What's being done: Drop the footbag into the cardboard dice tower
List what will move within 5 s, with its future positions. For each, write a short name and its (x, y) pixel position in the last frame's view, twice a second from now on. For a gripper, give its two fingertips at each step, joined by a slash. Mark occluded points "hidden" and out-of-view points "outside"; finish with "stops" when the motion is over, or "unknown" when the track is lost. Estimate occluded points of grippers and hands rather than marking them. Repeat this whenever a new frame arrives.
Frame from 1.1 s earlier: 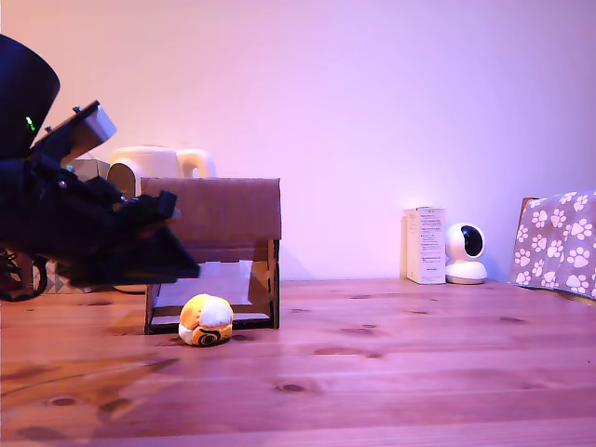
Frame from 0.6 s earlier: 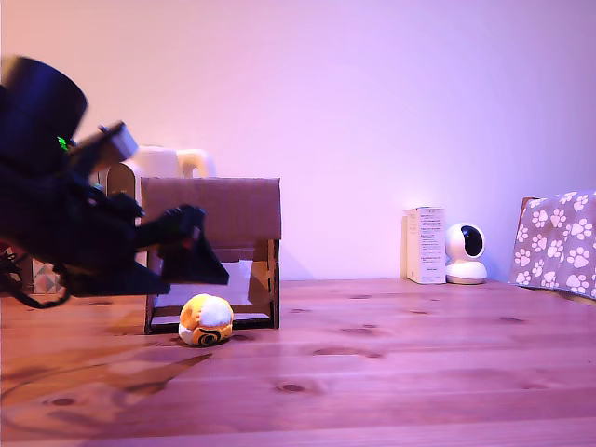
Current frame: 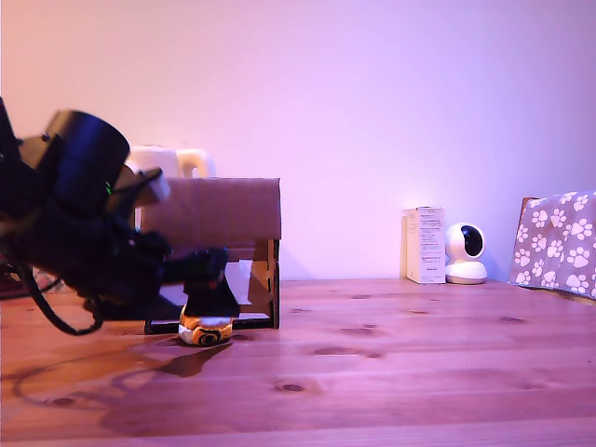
yellow and white footbag: (206, 320) (207, 309) (196, 202) (188, 106) (204, 106) (211, 128) (211, 234) (214, 318) stops
gripper: (184, 317)/(240, 312) (209, 326)/(221, 325) (204, 252)/(211, 250) (190, 99)/(197, 95) (198, 97)/(206, 95) (219, 130)/(226, 129) (205, 148)/(236, 141) (203, 138)/(230, 129) (226, 135)/(227, 134) (188, 139)/(188, 139) (118, 149)/(118, 149)

